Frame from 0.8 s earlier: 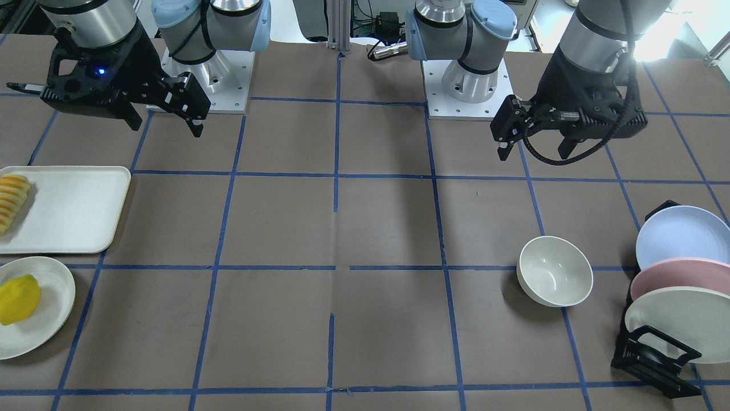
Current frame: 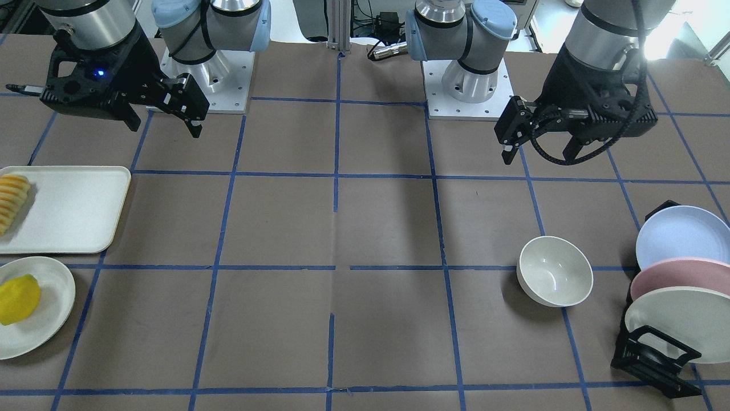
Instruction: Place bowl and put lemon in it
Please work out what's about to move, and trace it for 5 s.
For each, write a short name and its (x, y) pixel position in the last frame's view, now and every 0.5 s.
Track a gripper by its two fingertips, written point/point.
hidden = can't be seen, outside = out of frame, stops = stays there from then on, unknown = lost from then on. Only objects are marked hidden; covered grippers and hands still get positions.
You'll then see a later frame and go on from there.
white bowl: (554, 272) (554, 272) (554, 272) (554, 272) (554, 272) (554, 271) (553, 269) (552, 267) (496, 261) (431, 253) (370, 247)
yellow lemon: (17, 299) (17, 299) (17, 299) (17, 299) (17, 299) (17, 299) (17, 299) (17, 299) (19, 287) (20, 274) (29, 260)
robot's left gripper: (563, 159)/(507, 161) (570, 158)/(515, 160) (601, 183)/(554, 183) (602, 234)/(559, 235) (598, 255)/(557, 252) (599, 259)/(560, 255) (600, 270)/(565, 267) (583, 272)/(574, 271) (572, 268)/(572, 268) (494, 260)/(494, 260) (402, 252)/(402, 252)
robot's right gripper: (199, 135)/(144, 129) (189, 144)/(134, 138) (123, 158)/(68, 151) (49, 198)/outside (25, 260)/outside (21, 289)/outside (32, 301)/outside (37, 306)/outside (39, 305)/outside (33, 296)/(4, 293) (43, 266)/(13, 262)

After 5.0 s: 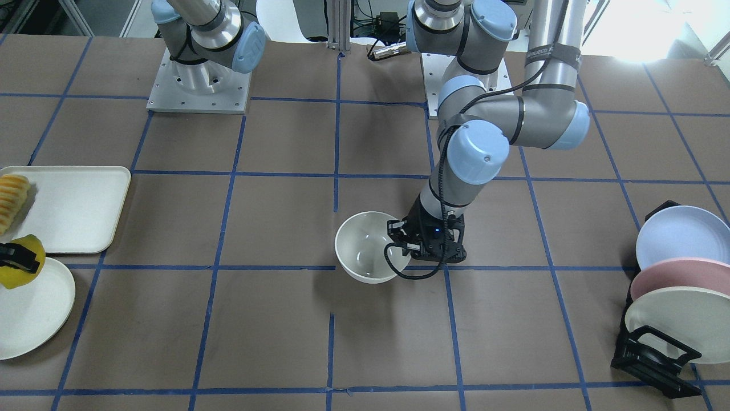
white bowl: (372, 247) (358, 253) (343, 259) (337, 261) stops
yellow lemon: (22, 261) (91, 251) (161, 240) (227, 241) (290, 251) (334, 259) (339, 262) stops
robot's left gripper: (408, 253)/(408, 253) (375, 252)/(375, 252) (374, 267)/(368, 267) (417, 259)/(375, 256) (505, 205)/(455, 202) (538, 155)/(485, 154) (543, 167)/(490, 167) stops
robot's right gripper: (39, 268)/(9, 265) (108, 250)/(78, 245) (182, 244)/(152, 238) (250, 239)/(221, 234) (314, 249)/(285, 247) (350, 258)/(322, 258) (353, 259)/(327, 260) (352, 262)/(326, 262) (358, 263)/(318, 262) (333, 258)/(287, 255) (239, 202)/(185, 198)

